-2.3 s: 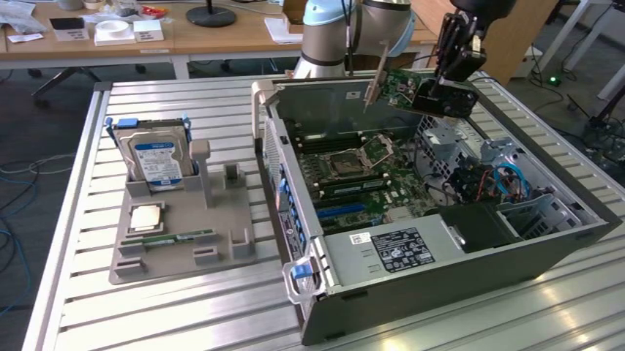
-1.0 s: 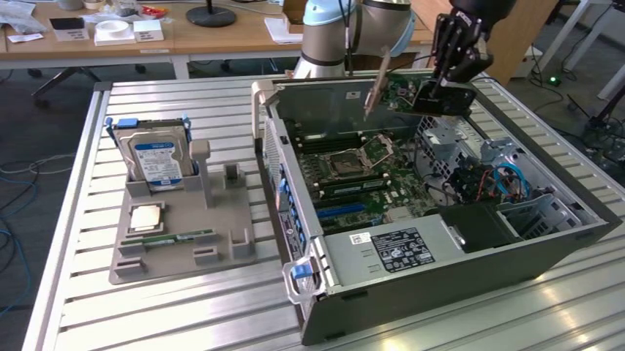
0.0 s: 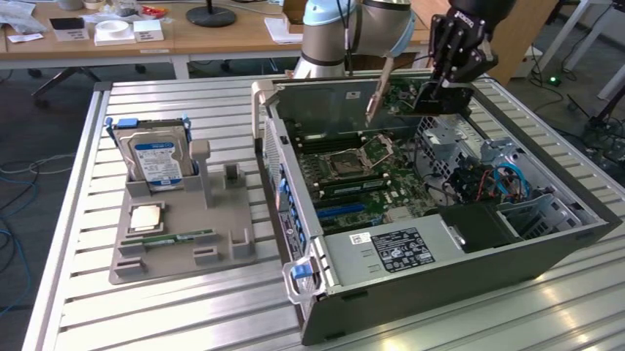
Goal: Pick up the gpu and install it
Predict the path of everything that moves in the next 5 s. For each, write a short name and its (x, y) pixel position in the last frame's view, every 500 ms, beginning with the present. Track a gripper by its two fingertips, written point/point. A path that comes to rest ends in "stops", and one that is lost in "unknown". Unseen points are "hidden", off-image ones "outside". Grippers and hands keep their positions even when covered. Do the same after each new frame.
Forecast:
graphics card: (422, 96) (422, 96) (422, 97) (421, 99) (420, 102) (419, 103) (419, 104) (419, 104) (419, 104) (418, 104) (415, 108)

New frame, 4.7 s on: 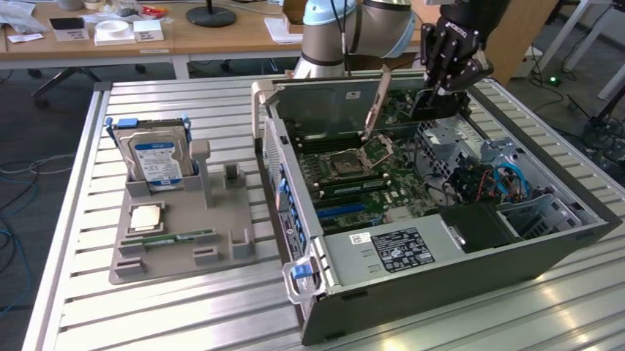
graphics card: (417, 105) (413, 109) (410, 112) (408, 114) (407, 116) (405, 118) (404, 120) (401, 122) (398, 125) (395, 128) (394, 131)
gripper: (427, 98)/(433, 104) (423, 101)/(429, 108) (420, 105)/(426, 111) (418, 107)/(424, 113) (417, 108)/(422, 115) (415, 111)/(420, 117) (414, 113)/(419, 119) (411, 115)/(416, 121) (407, 116)/(412, 122) (404, 122)/(409, 128) (403, 124)/(407, 131)

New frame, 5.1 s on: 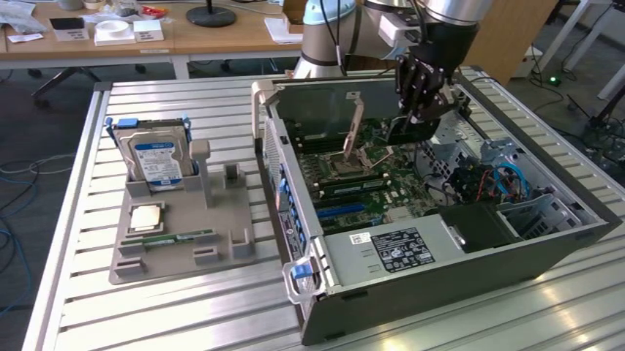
graphics card: (394, 131) (392, 131) (390, 134) (389, 135) (389, 137) (390, 138) (390, 138) (388, 140) (386, 141) stops
gripper: (403, 124)/(407, 131) (402, 125)/(407, 131) (399, 127)/(404, 133) (397, 128)/(402, 134) (398, 130)/(403, 136) (399, 132)/(404, 138) (399, 132)/(404, 139) (398, 132)/(403, 139) (397, 134)/(402, 141) stops

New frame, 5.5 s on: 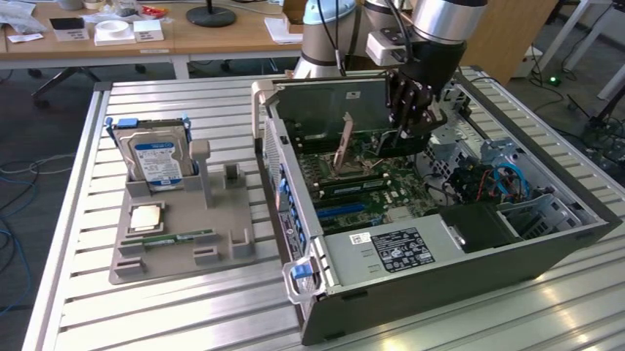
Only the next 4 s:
graphics card: (384, 145) (381, 149) (379, 152) (377, 155) (375, 158) (372, 161) (370, 164) (368, 167) (367, 169)
gripper: (393, 138)/(398, 145) (391, 142)/(396, 148) (389, 145)/(394, 151) (388, 148)/(392, 154) (386, 151)/(391, 158) (383, 155)/(388, 162) (380, 158)/(384, 165) (377, 161)/(381, 168) (375, 164)/(379, 171)

